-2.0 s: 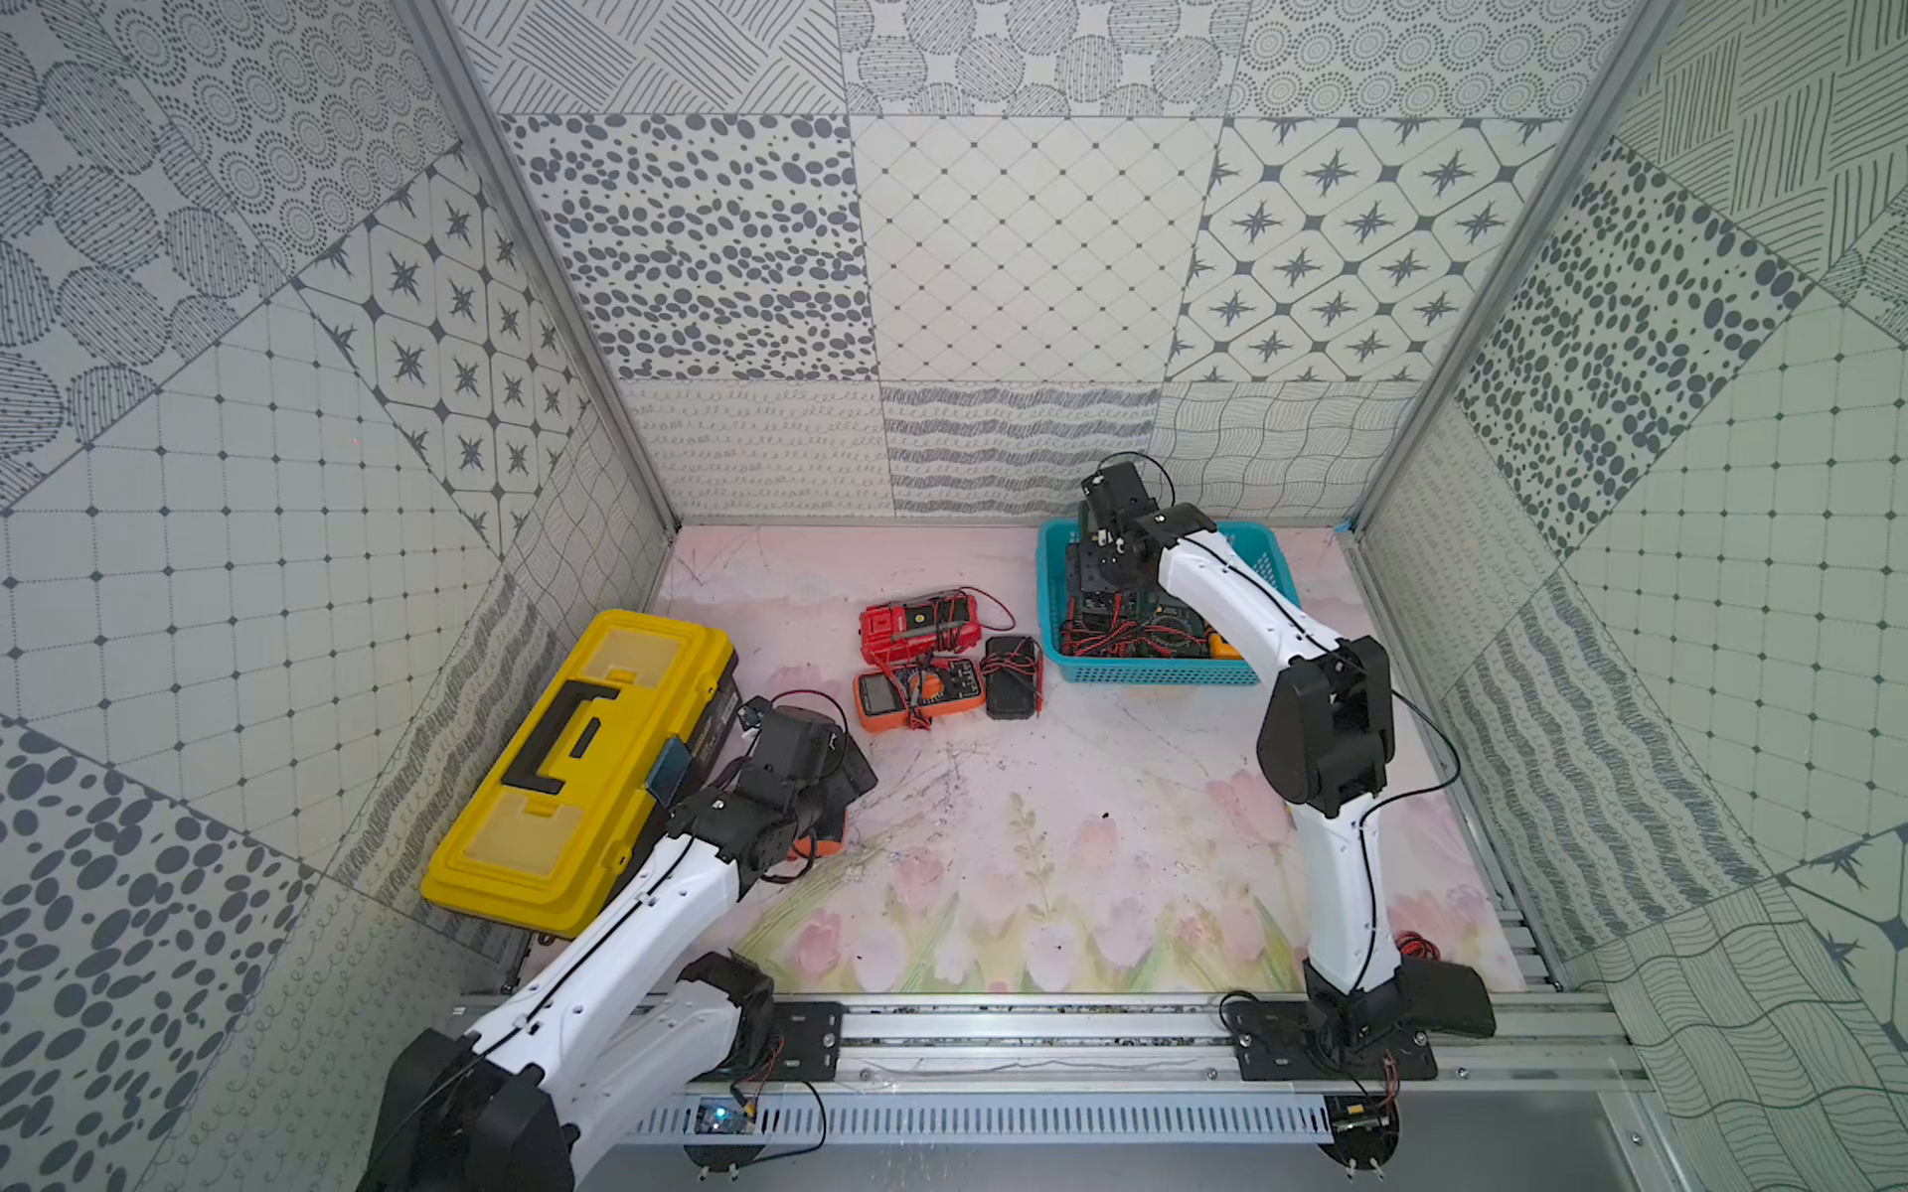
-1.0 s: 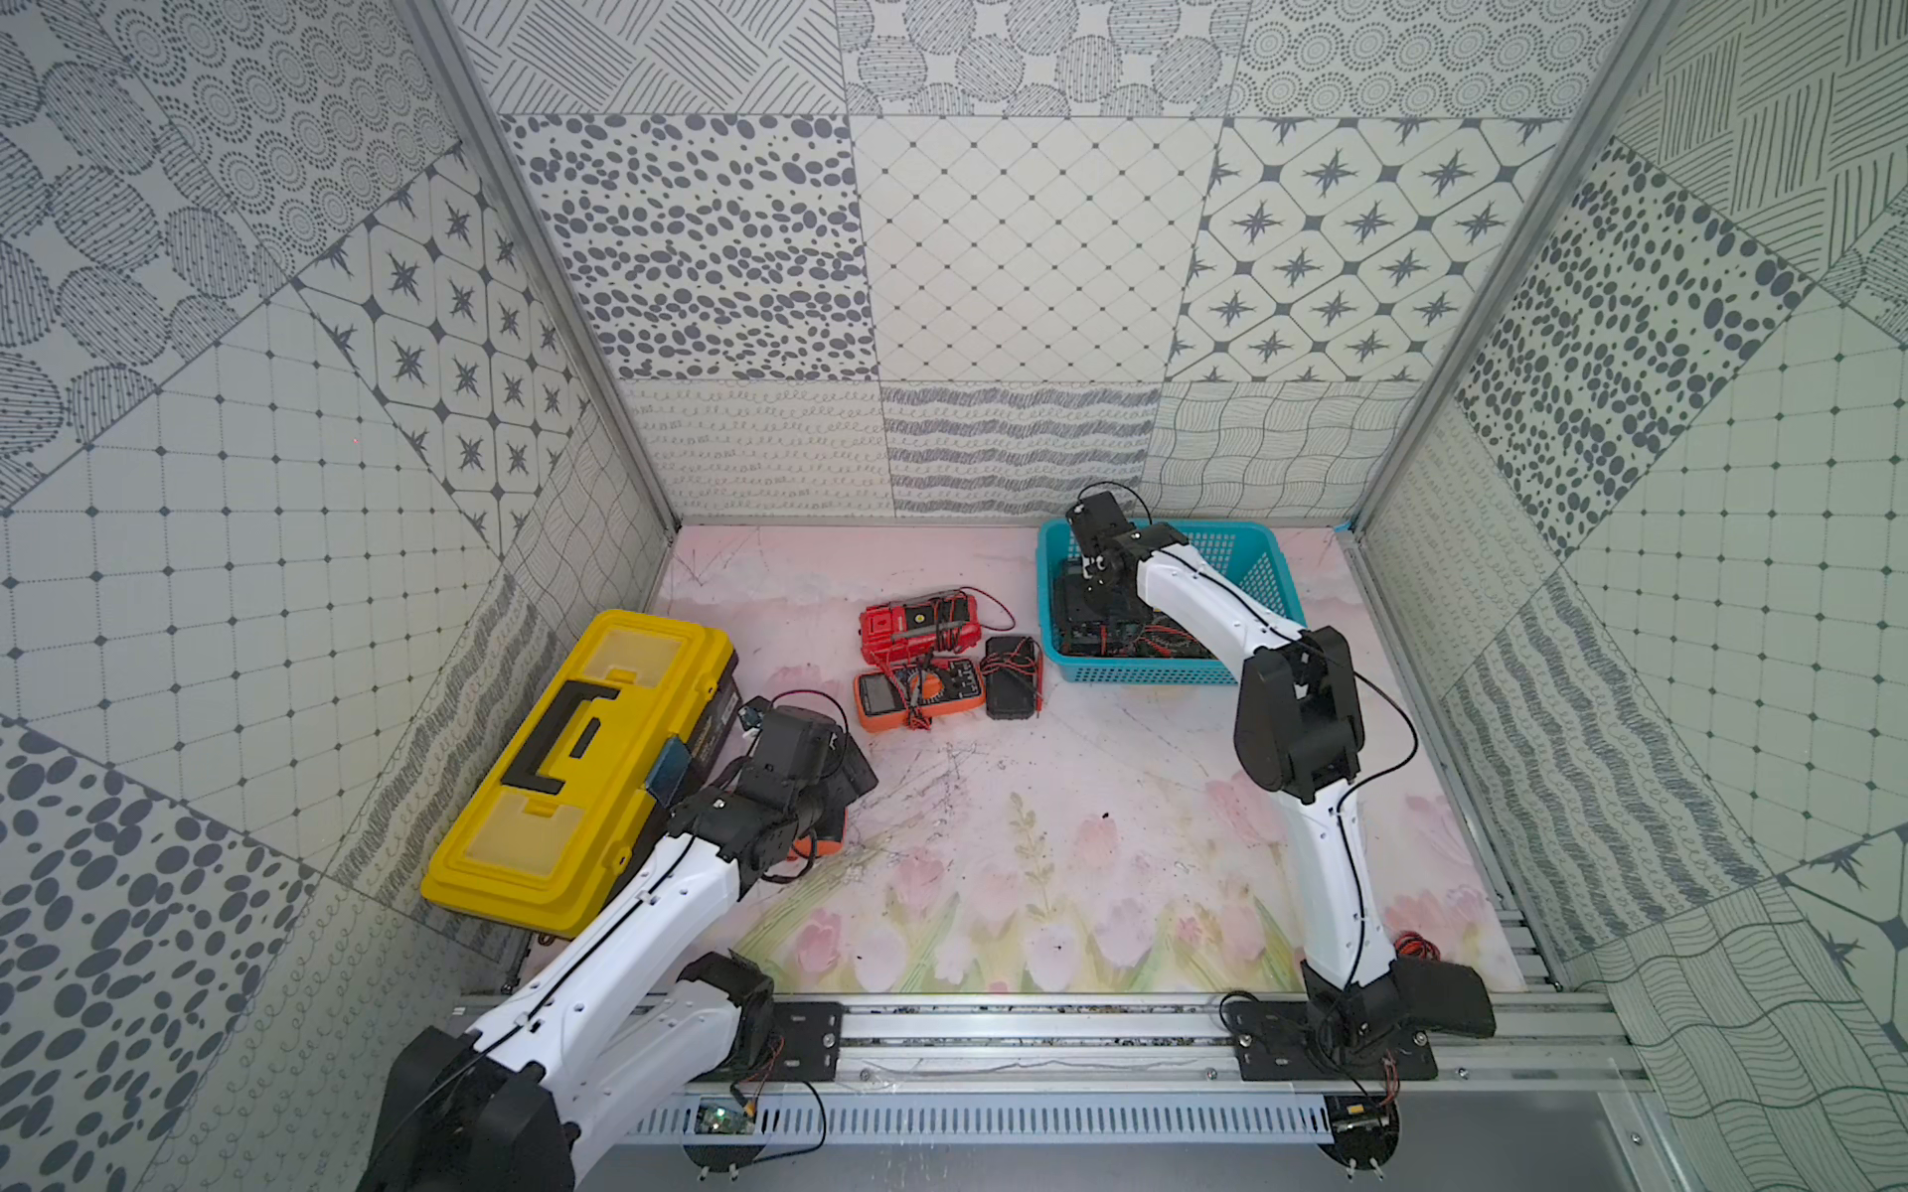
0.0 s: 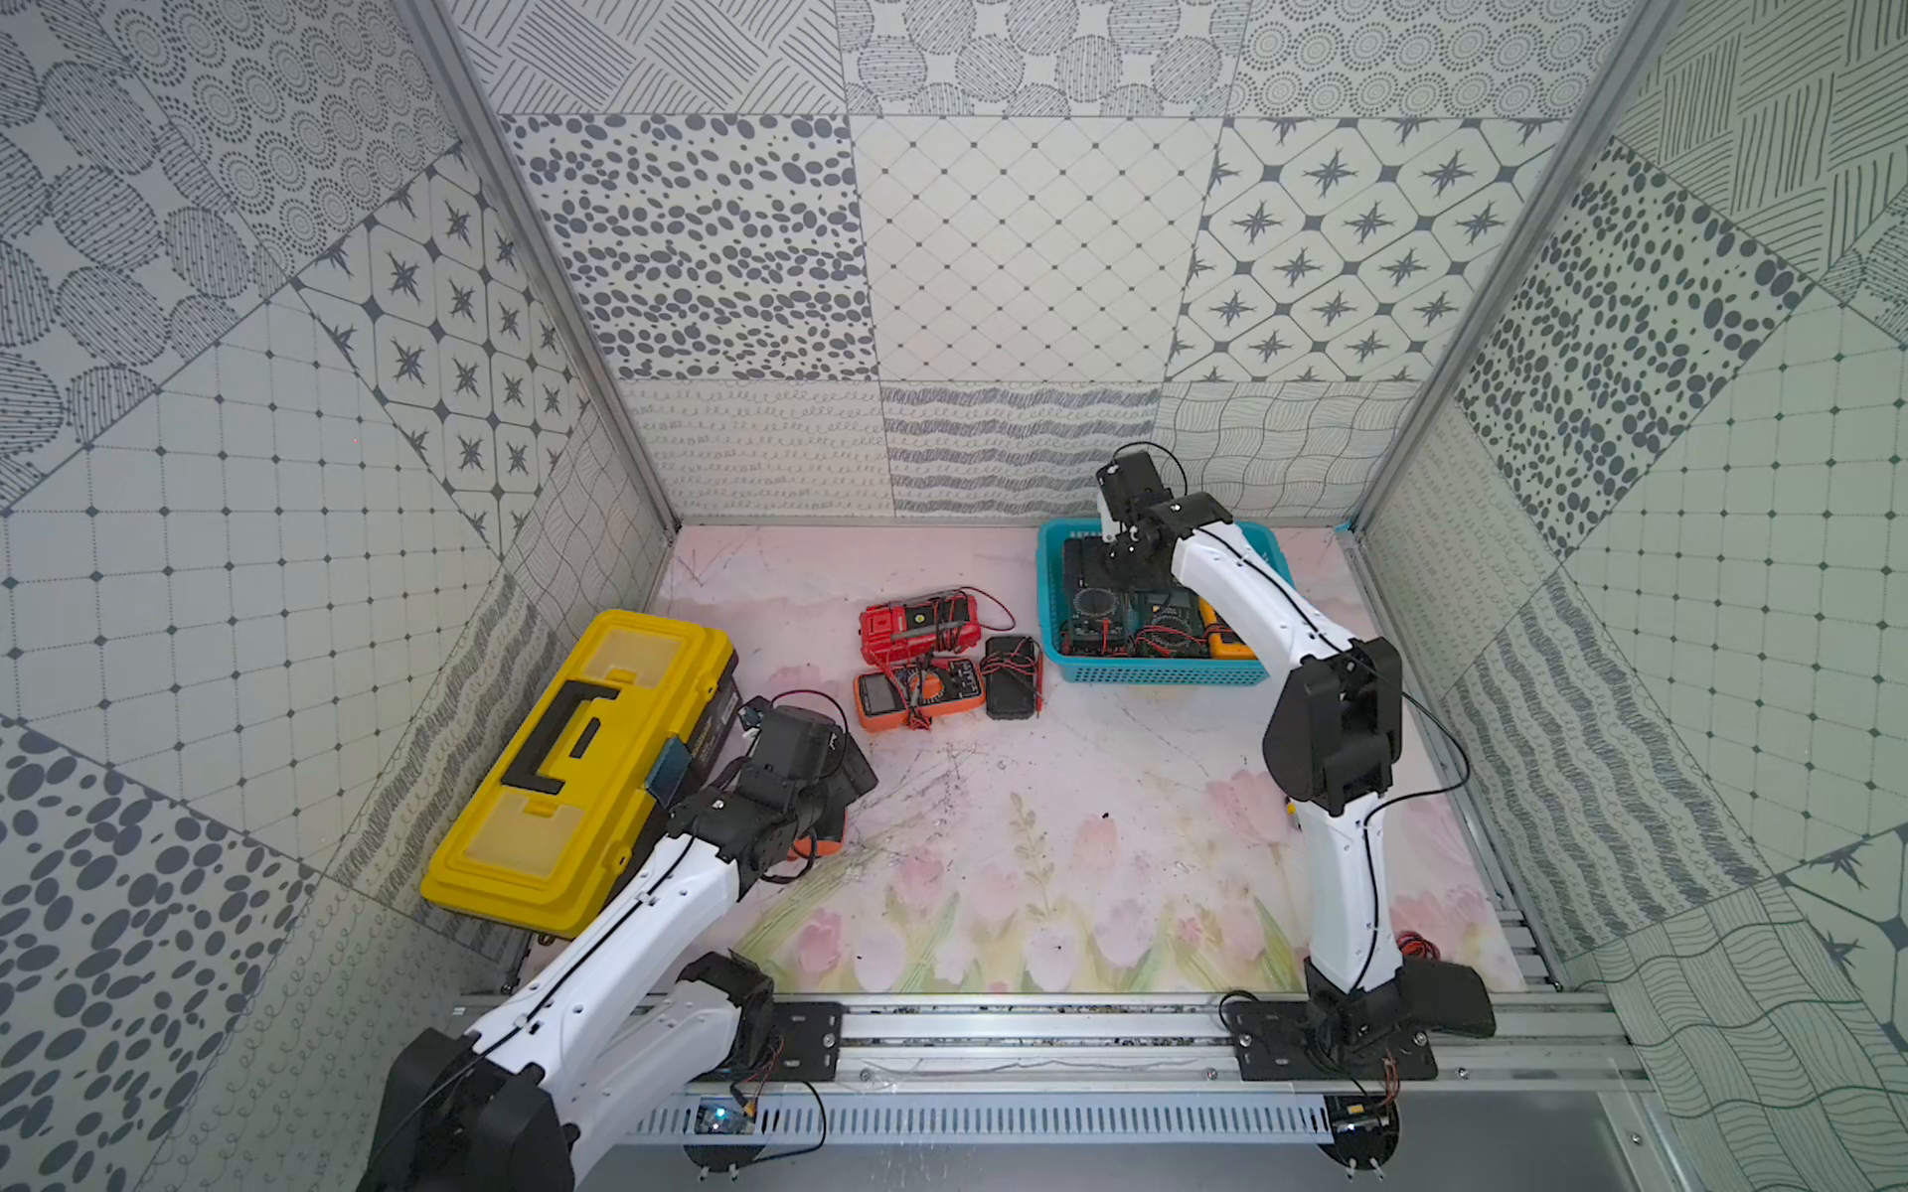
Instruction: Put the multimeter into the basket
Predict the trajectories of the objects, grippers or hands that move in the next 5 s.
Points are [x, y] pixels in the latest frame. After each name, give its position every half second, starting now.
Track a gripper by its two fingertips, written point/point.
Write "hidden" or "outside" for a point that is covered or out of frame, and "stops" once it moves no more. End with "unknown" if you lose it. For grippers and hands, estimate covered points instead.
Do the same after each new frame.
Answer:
small black multimeter: [1011, 676] [1011, 676] [1011, 676] [1011, 676] [1011, 676] [1008, 671] [1012, 670] [1017, 674] [1010, 669] [1072, 580] [1167, 553]
robot's right gripper: [1067, 579]/[1131, 579] [1005, 619]/[1066, 605] [975, 679]/[1030, 665] [978, 684]/[1032, 673] [982, 679]/[1037, 669] [989, 663]/[1047, 656] [987, 667]/[1041, 662] [994, 668]/[1039, 663] [986, 669]/[1033, 657] [1040, 576]/[1092, 566] [1154, 542]/[1205, 542]

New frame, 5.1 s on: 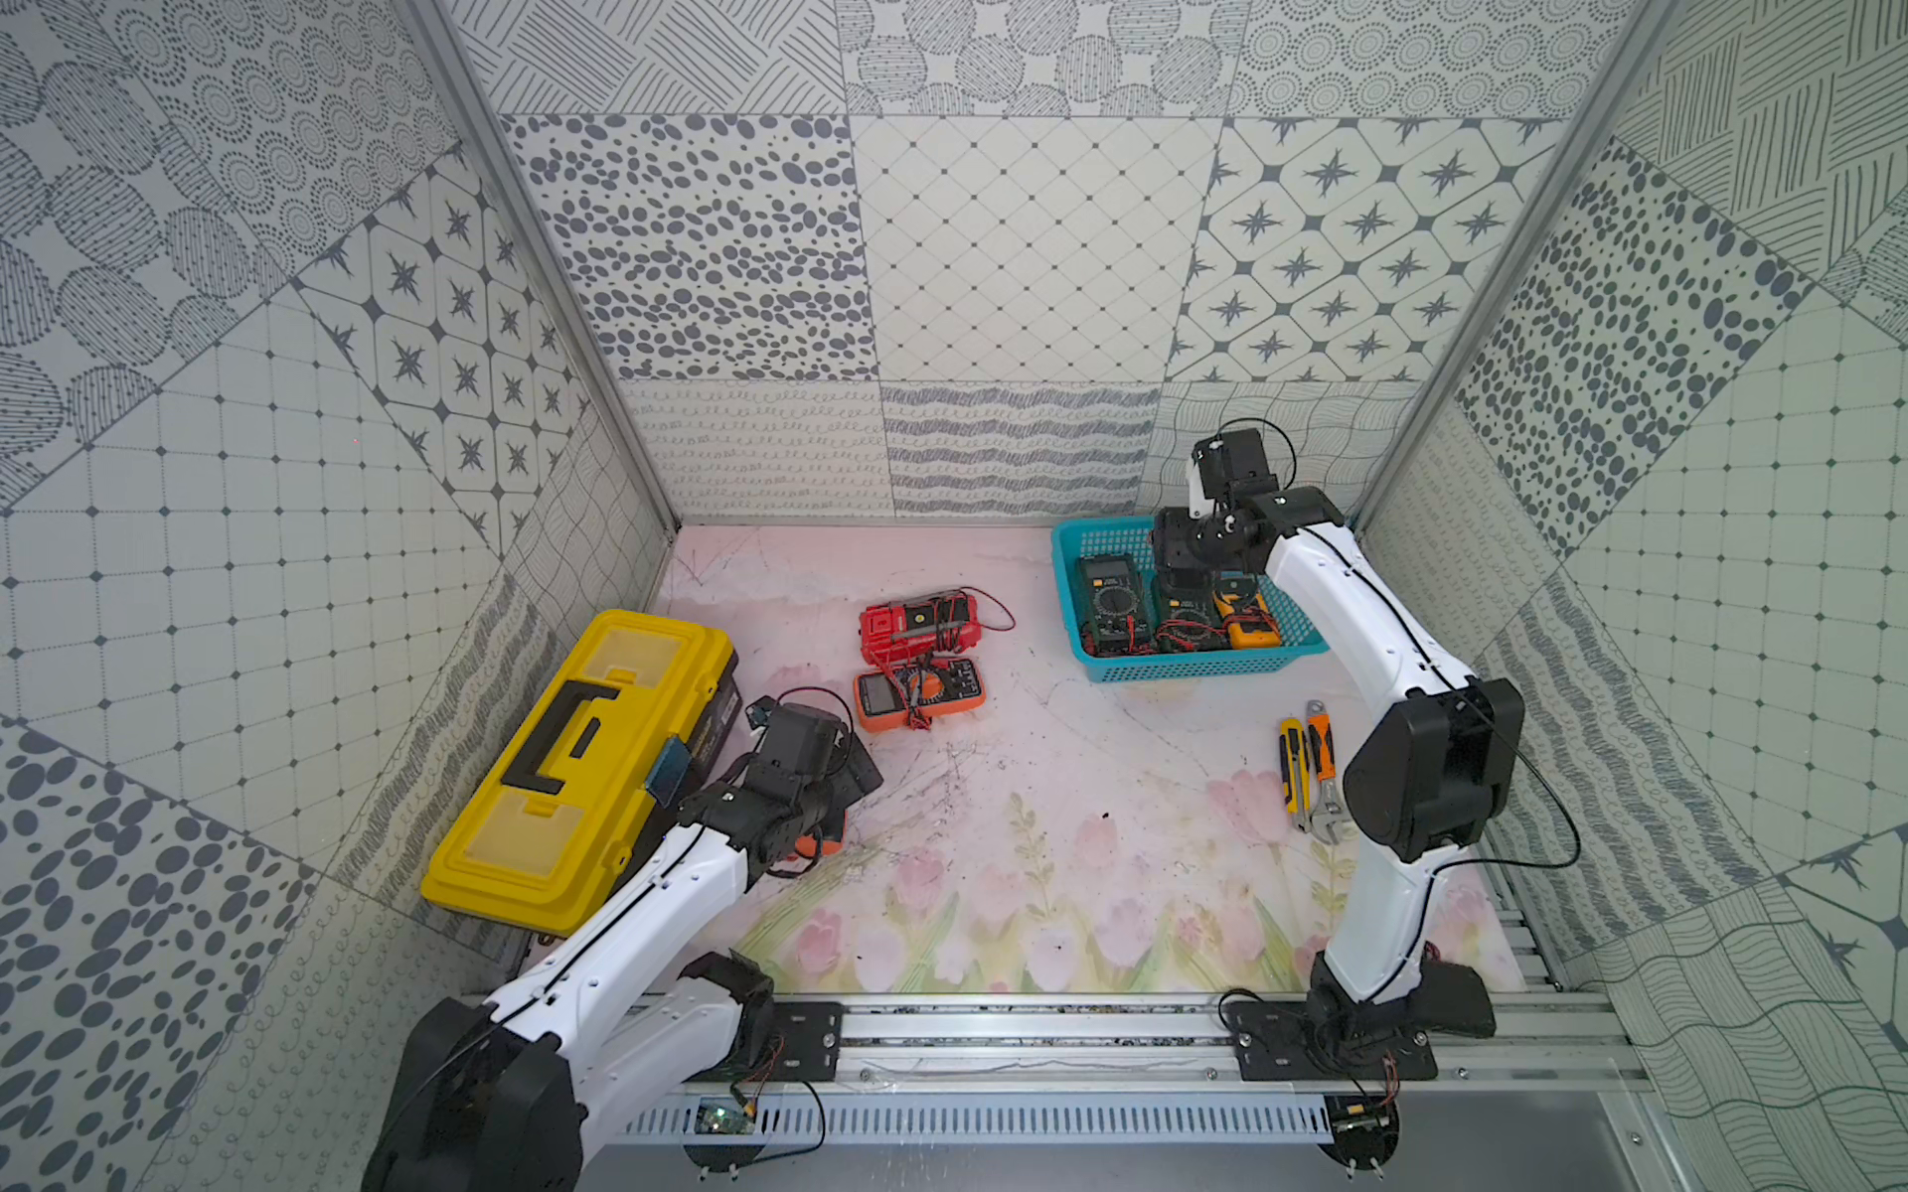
small black multimeter: [1181, 551] [1187, 584] [1179, 601] stops
robot's left gripper: [801, 797]/[864, 758] [800, 797]/[864, 757] [800, 797]/[864, 757] [800, 797]/[864, 757] [800, 796]/[864, 757] [799, 794]/[863, 755] [810, 759]/[865, 724] [829, 716]/[866, 684] [852, 689]/[883, 660] [857, 687]/[888, 659] [870, 678]/[902, 652]
robot's right gripper: [1157, 549]/[1208, 549] [1166, 588]/[1214, 589] [1157, 609]/[1202, 608] [1148, 610]/[1192, 610] [1150, 610]/[1205, 613] [1156, 582]/[1225, 584] [1032, 605]/[1090, 588] [967, 662]/[1014, 643] [942, 694]/[988, 674] [934, 701]/[983, 680] [946, 735]/[995, 713]

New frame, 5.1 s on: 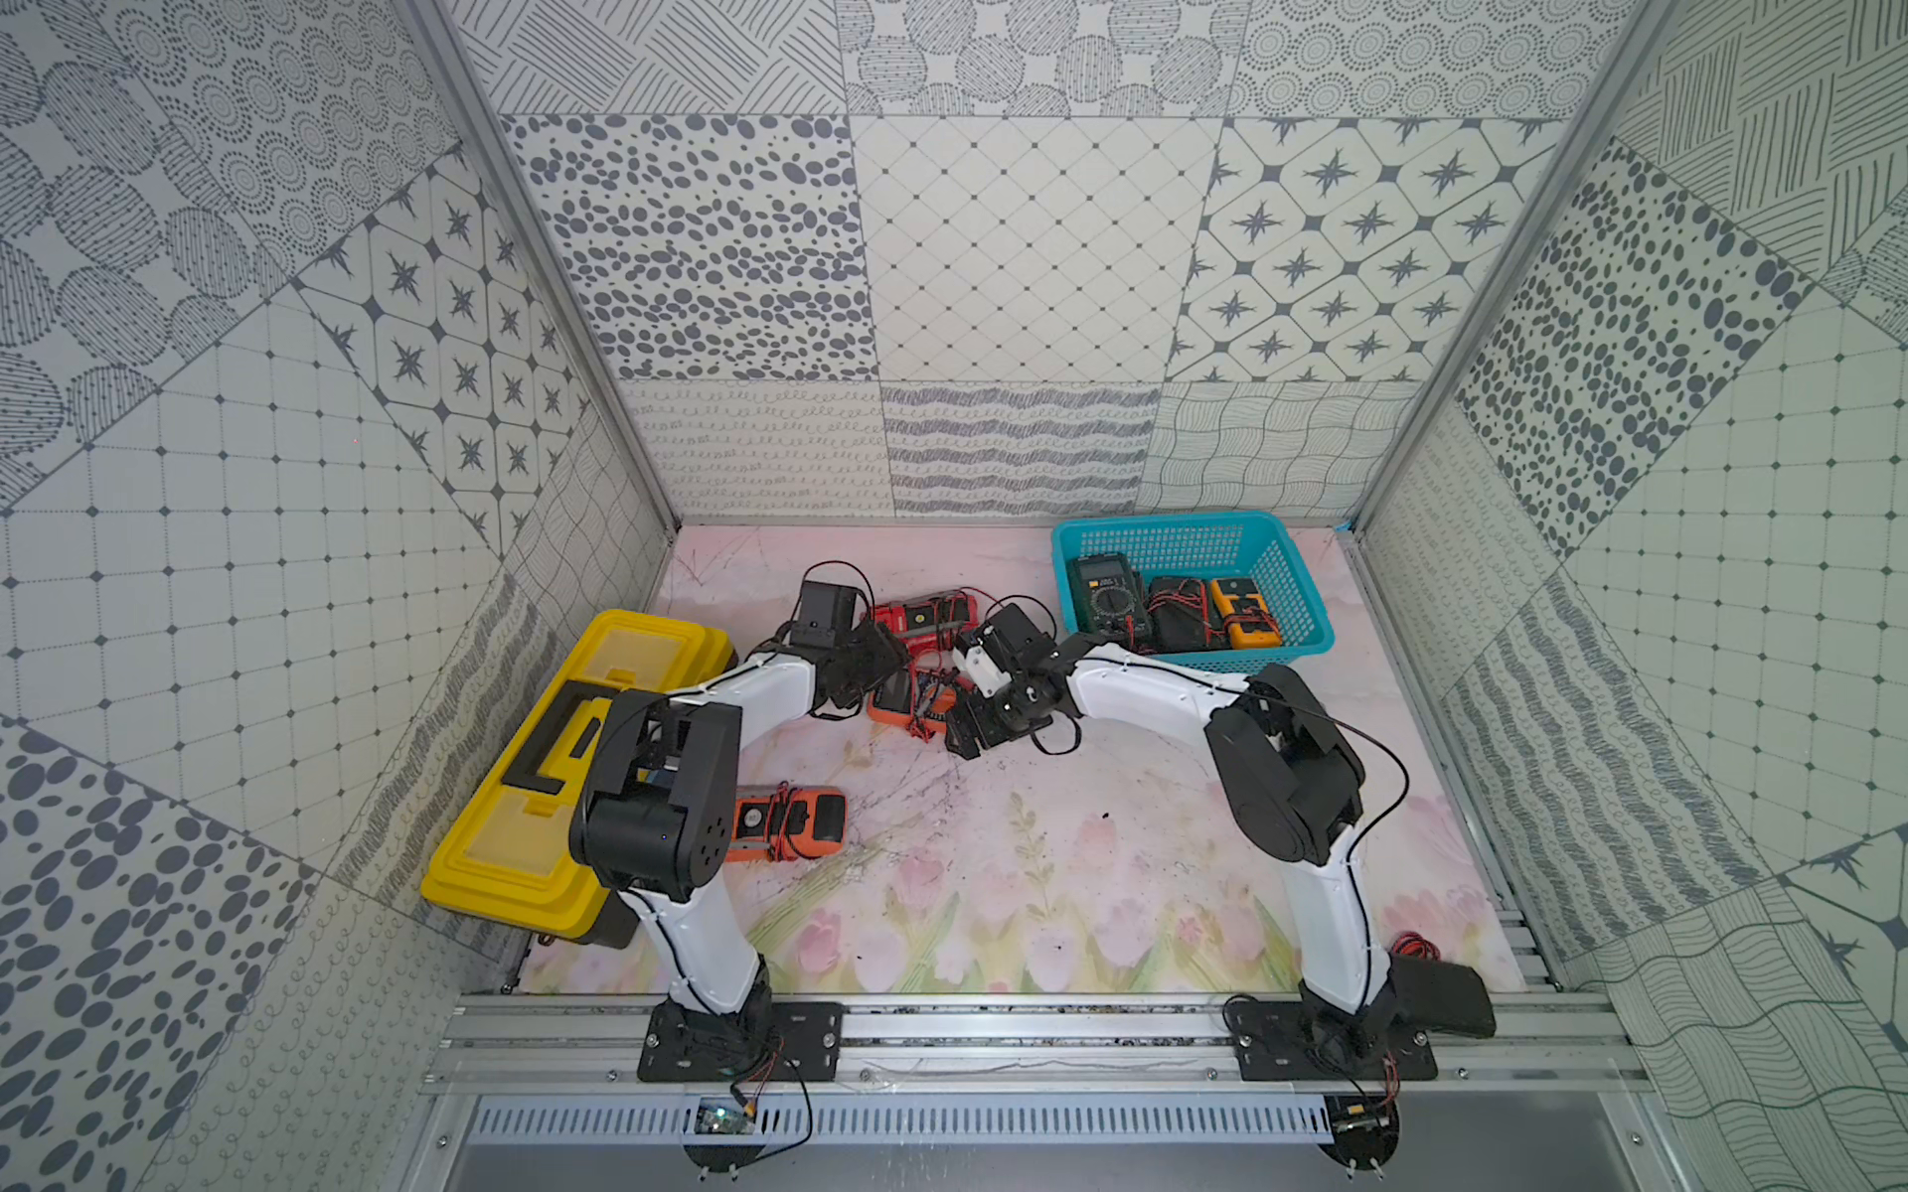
orange multimeter: [927, 703] [935, 724] [939, 724] [939, 724] [939, 727] [941, 729] [944, 732] [980, 689] [1067, 578] [1222, 536] [1243, 581]
robot's left gripper: [876, 676]/[908, 650] [902, 665]/[936, 641] [887, 663]/[923, 635] [848, 684]/[887, 653] [836, 691]/[875, 658] [834, 692]/[873, 659] [833, 693]/[872, 659] [823, 695]/[864, 661] stops
robot's right gripper: [948, 748]/[997, 727] [943, 799]/[999, 767] [929, 737]/[984, 700] [922, 737]/[968, 693] [921, 748]/[964, 704] [920, 750]/[964, 707] [922, 754]/[962, 715] [938, 745]/[980, 704] [1044, 597]/[1099, 568] [1188, 544]/[1249, 534] [1214, 583]/[1273, 577]

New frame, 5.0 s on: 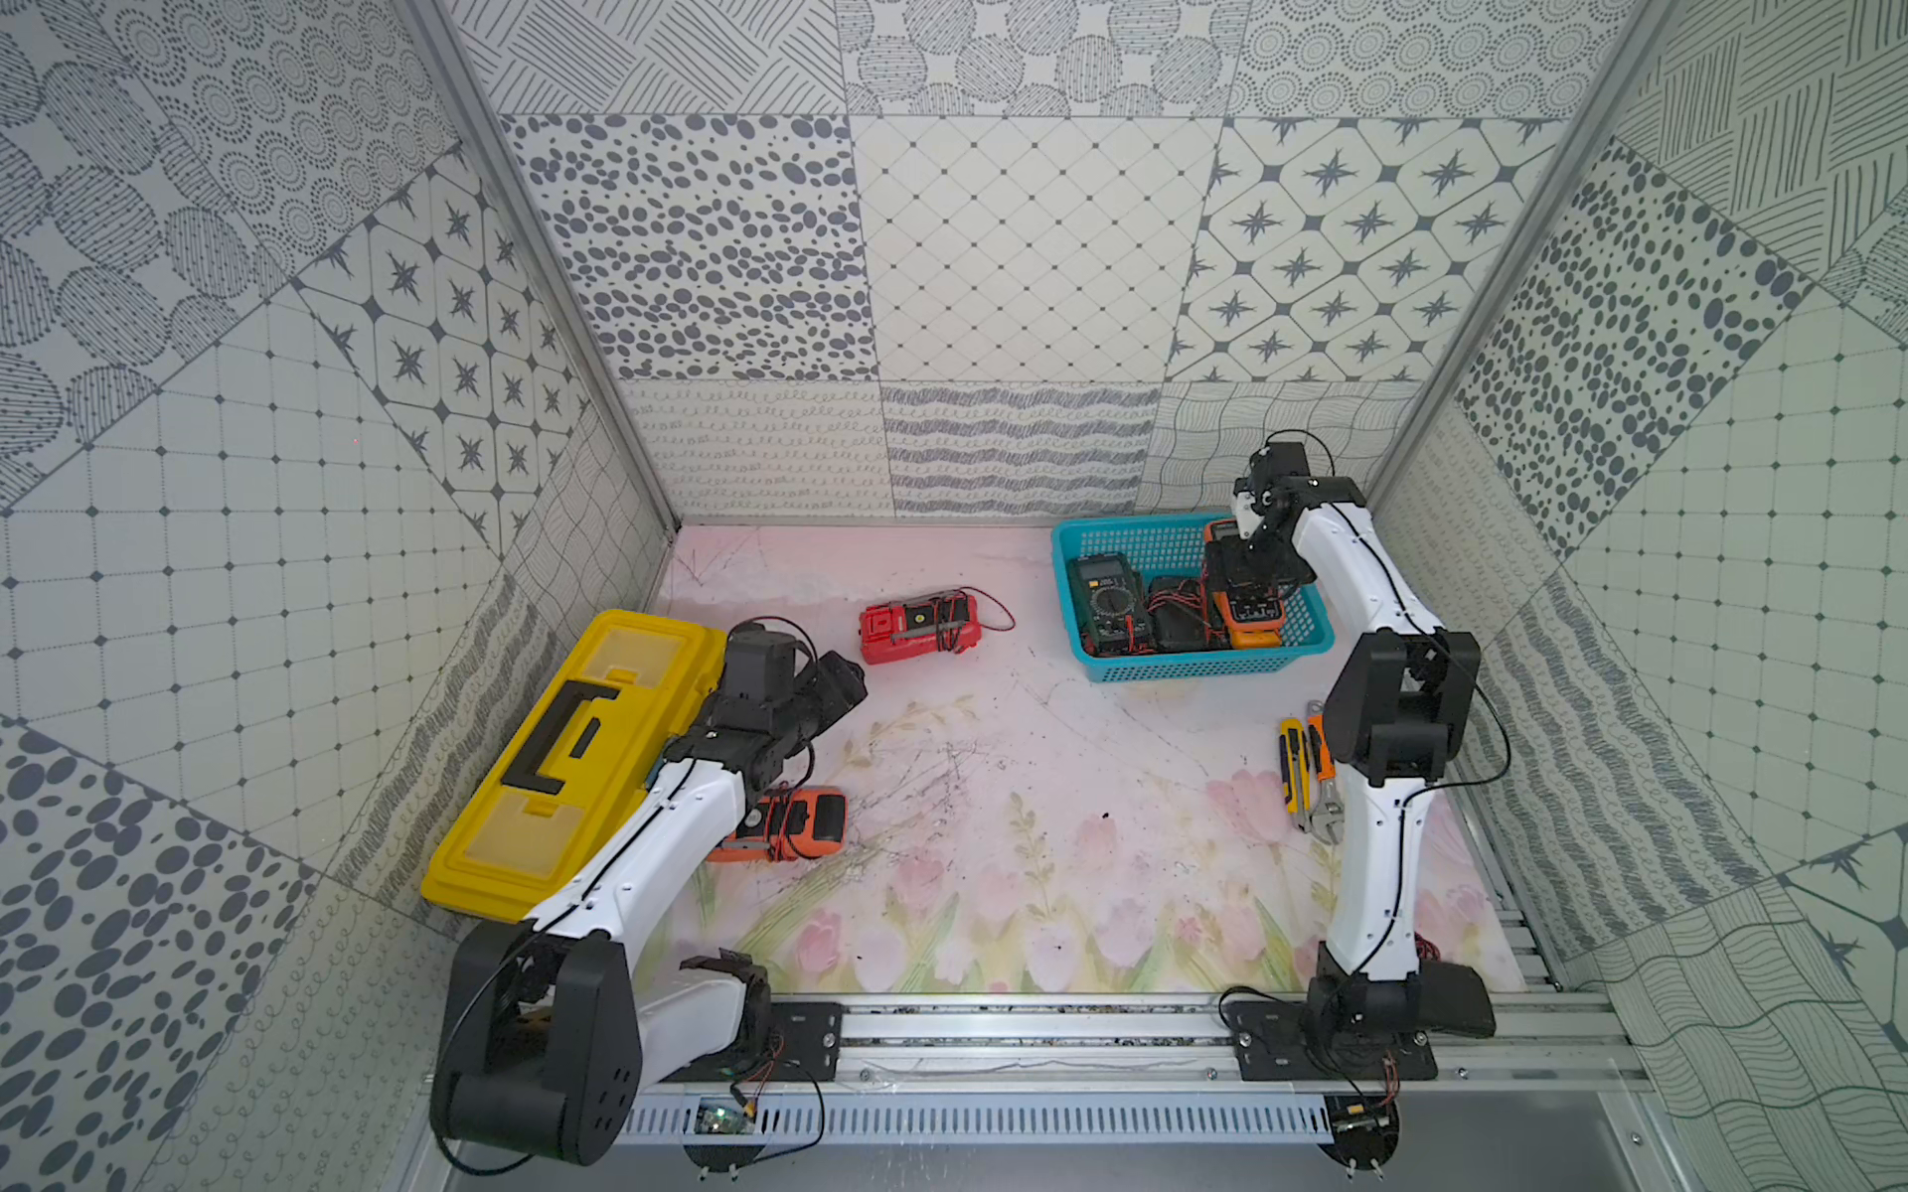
orange multimeter: [775, 822] [775, 822] [775, 822] [775, 822] [775, 822] [775, 822] [775, 822] [775, 822] [775, 822] [841, 784] [907, 746]
robot's left gripper: [815, 704]/[857, 670] [815, 706]/[858, 671] [817, 709]/[860, 674] [815, 708]/[858, 674] [760, 757]/[804, 715] [717, 822]/[756, 771] [721, 807]/[757, 761] [747, 818]/[780, 776] [748, 815]/[780, 776] [757, 807]/[793, 763] [793, 787]/[830, 742]
robot's right gripper: [1214, 583]/[1273, 577] [1213, 597]/[1271, 592] [1208, 601]/[1270, 603] [1225, 568]/[1292, 570] [1156, 583]/[1225, 576] [997, 638]/[1050, 615] [845, 804]/[886, 792] [829, 808]/[860, 808] [812, 813]/[833, 814] [827, 815]/[848, 814] [914, 757]/[934, 748]

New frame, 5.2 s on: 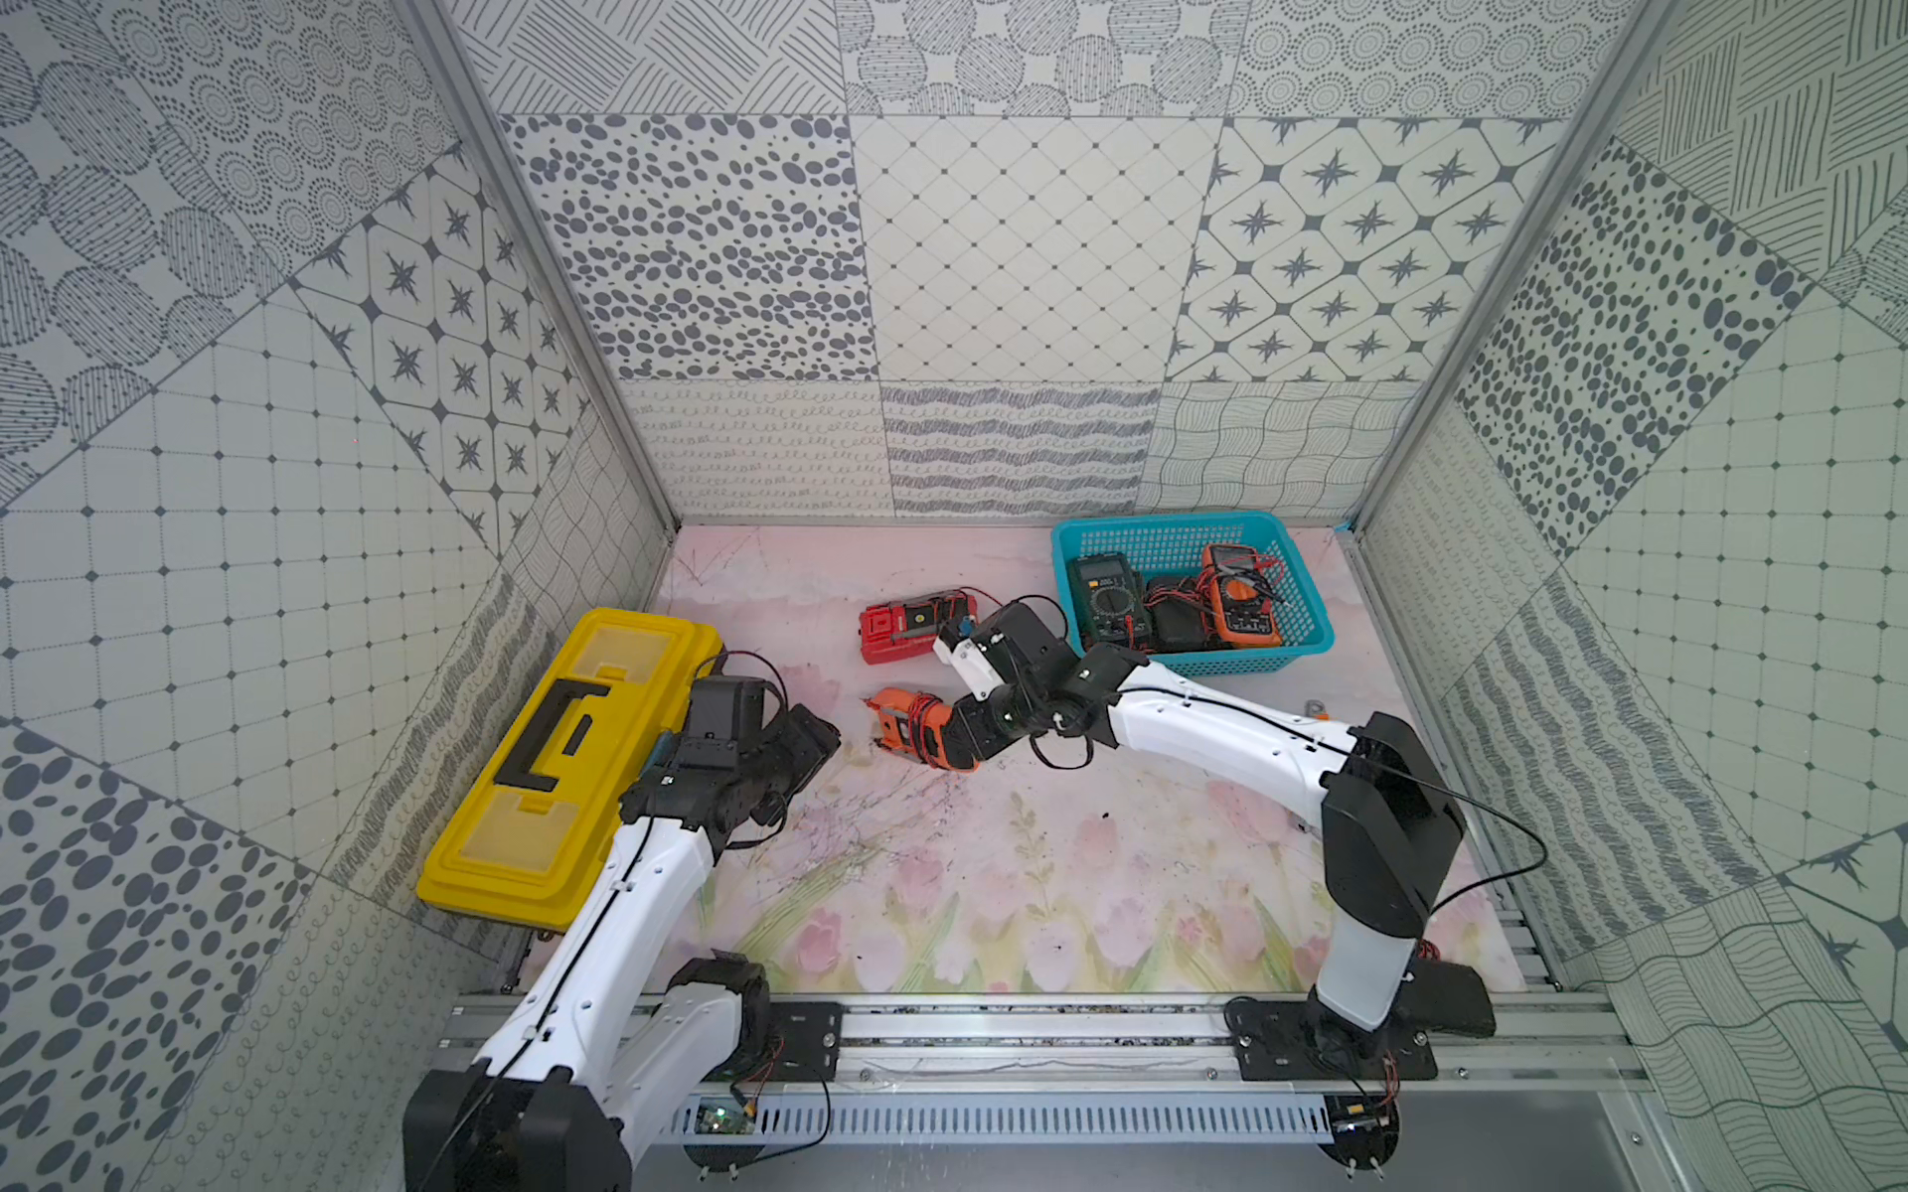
orange multimeter: [933, 730] [963, 734] [968, 740] [954, 755] [948, 763] [950, 768] [951, 771] [951, 774] [955, 775] [979, 718] [1047, 592]
robot's left gripper: [795, 776]/[833, 731] [796, 756]/[835, 710] [794, 742]/[834, 696] [792, 736]/[831, 690] stops
robot's right gripper: [952, 733]/[963, 726] [1003, 739]/[1016, 720] [994, 782]/[1002, 762] [992, 813]/[1000, 791] [984, 866]/[1003, 800] [955, 814]/[1007, 762] [951, 810]/[999, 763] [943, 817]/[986, 766] [942, 811]/[982, 766] [966, 755]/[1015, 716] [1027, 604]/[1089, 589]

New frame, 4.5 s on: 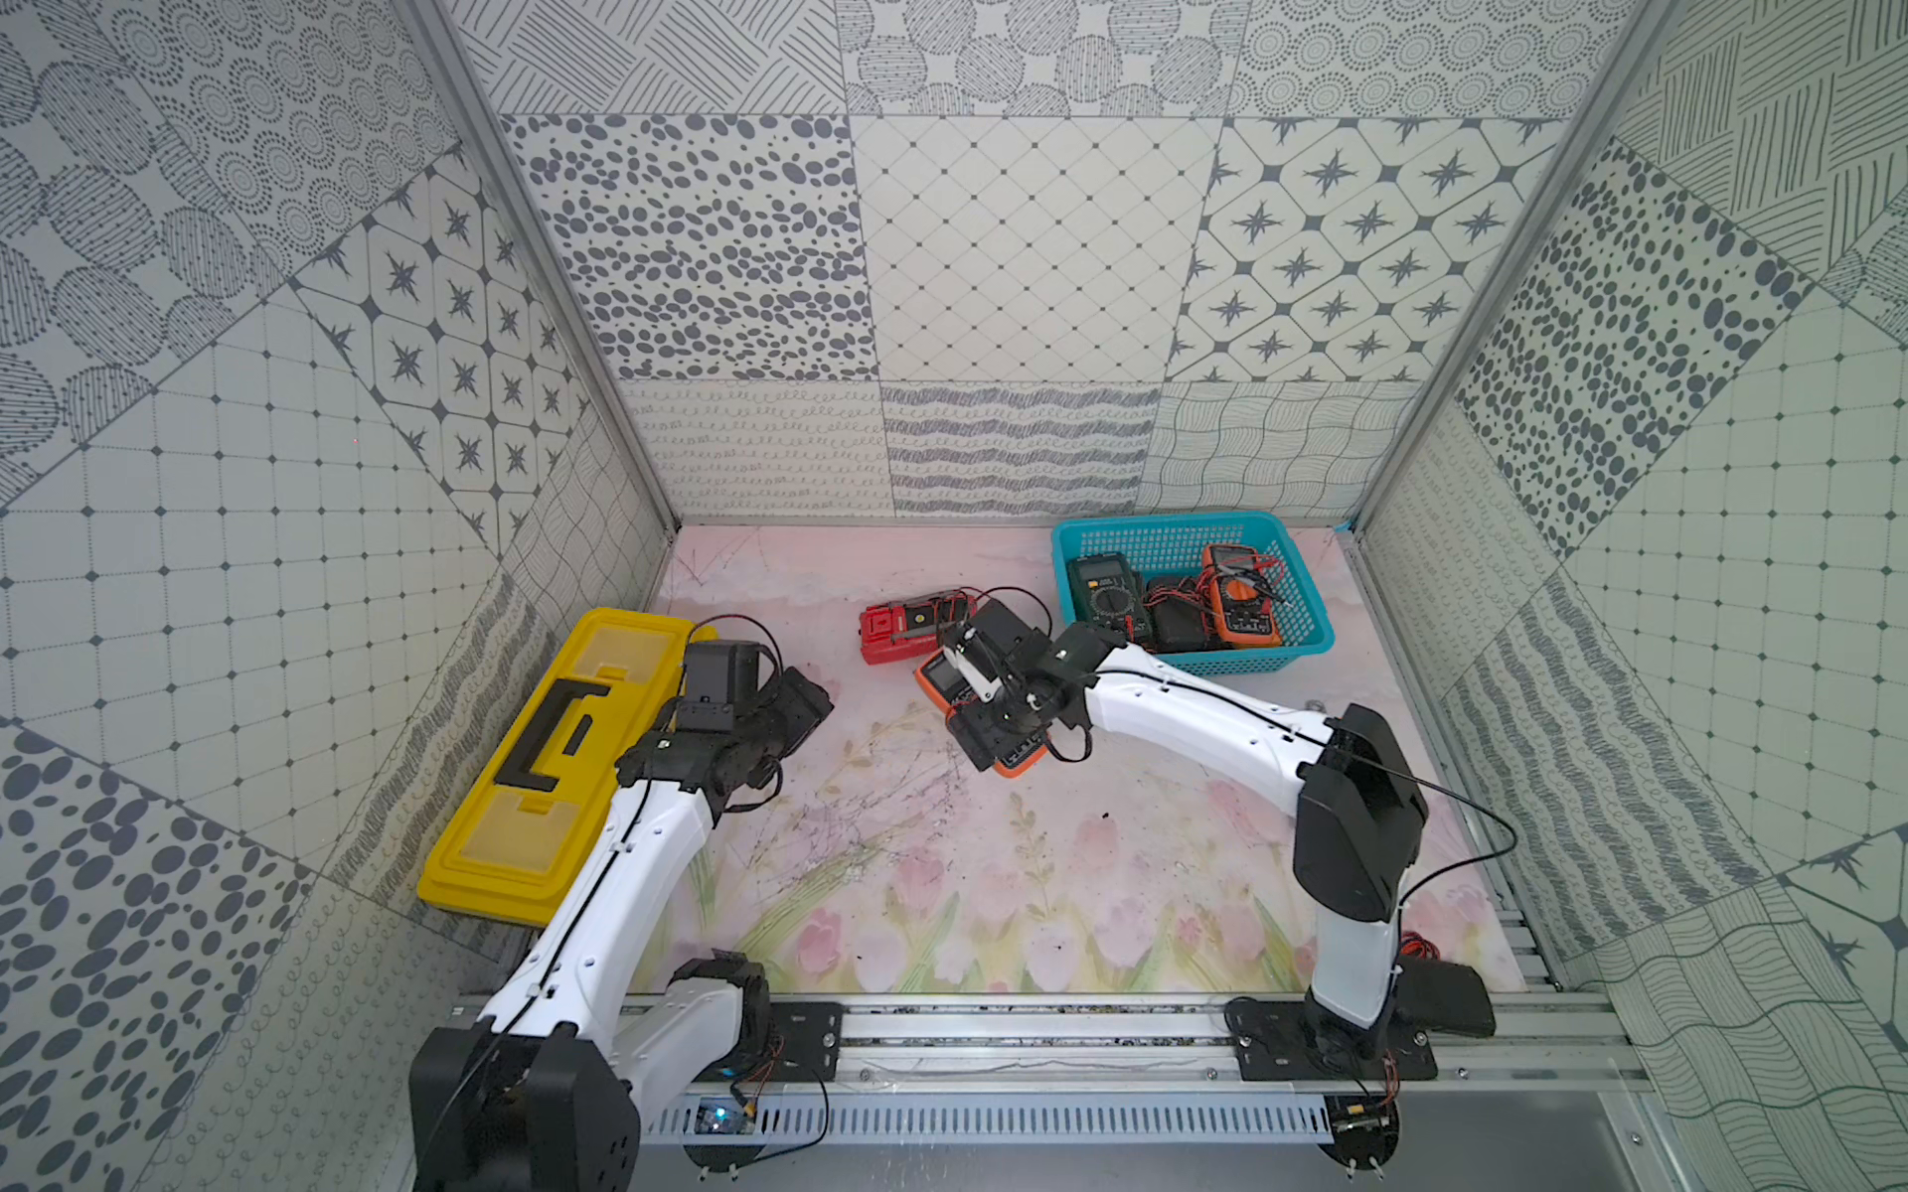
orange multimeter: [981, 712] [1052, 583] [1108, 582] stops
robot's left gripper: [780, 739]/[821, 693] [784, 728]/[828, 686] [789, 725]/[834, 686] [798, 692]/[844, 652] [810, 648]/[857, 610] [816, 647]/[864, 611] [821, 640]/[866, 609] [800, 630]/[845, 604] [813, 639]/[852, 621] [831, 646]/[866, 632] [840, 643]/[866, 633]
robot's right gripper: [970, 743]/[1020, 705] [1031, 599]/[1093, 585] [1084, 600]/[1143, 593] [1080, 614]/[1137, 608] [1070, 610]/[1133, 604] [1062, 582]/[1127, 575] [1044, 554]/[1108, 551] [955, 593]/[1015, 591] [940, 593]/[999, 598] [929, 614]/[985, 619] [928, 614]/[966, 620]

